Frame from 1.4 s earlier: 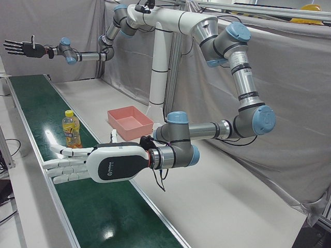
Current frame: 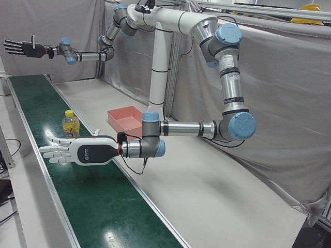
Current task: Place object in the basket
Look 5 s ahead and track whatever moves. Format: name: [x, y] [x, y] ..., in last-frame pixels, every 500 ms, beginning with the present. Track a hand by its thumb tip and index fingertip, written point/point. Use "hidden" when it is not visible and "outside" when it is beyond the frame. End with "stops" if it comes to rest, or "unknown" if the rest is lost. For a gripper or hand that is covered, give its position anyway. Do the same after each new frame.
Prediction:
yellow-capped drink bottle: [72, 132] [72, 132] [72, 132] [72, 131] [73, 131] [81, 125] [98, 113] [115, 103] [121, 105] [127, 108] [133, 124]
right robot hand: [98, 129]/[47, 137] [94, 128]/[47, 136] [90, 127]/[47, 135] [86, 124]/[51, 130] [83, 121]/[58, 123] [89, 114]/[69, 115] [105, 104]/[89, 105] [121, 95]/[107, 95] [127, 98]/[111, 98] [132, 100]/[114, 100] [140, 97]/[108, 98]

